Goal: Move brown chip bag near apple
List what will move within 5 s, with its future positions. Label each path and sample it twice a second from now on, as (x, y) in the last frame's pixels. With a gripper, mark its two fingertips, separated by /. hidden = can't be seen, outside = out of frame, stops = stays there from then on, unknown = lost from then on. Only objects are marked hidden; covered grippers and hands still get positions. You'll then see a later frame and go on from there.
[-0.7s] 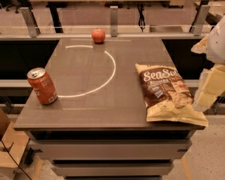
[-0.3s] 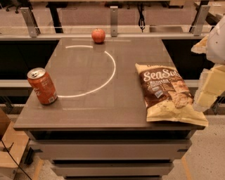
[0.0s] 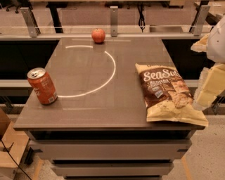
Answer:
brown chip bag: (168, 94) (168, 94) (168, 94) (168, 94) (168, 94) (165, 80) (162, 65) (157, 53) (150, 45) (143, 40) (138, 45)
robot gripper: (197, 107)/(192, 49) (190, 108)/(189, 54) (183, 109)/(184, 65) (176, 110)/(177, 77) (170, 111)/(170, 89) (168, 90)/(167, 74) (166, 68)/(165, 59) (162, 51)/(161, 47) (154, 42)/(154, 38) (147, 38)/(147, 34) (140, 40)/(140, 37)

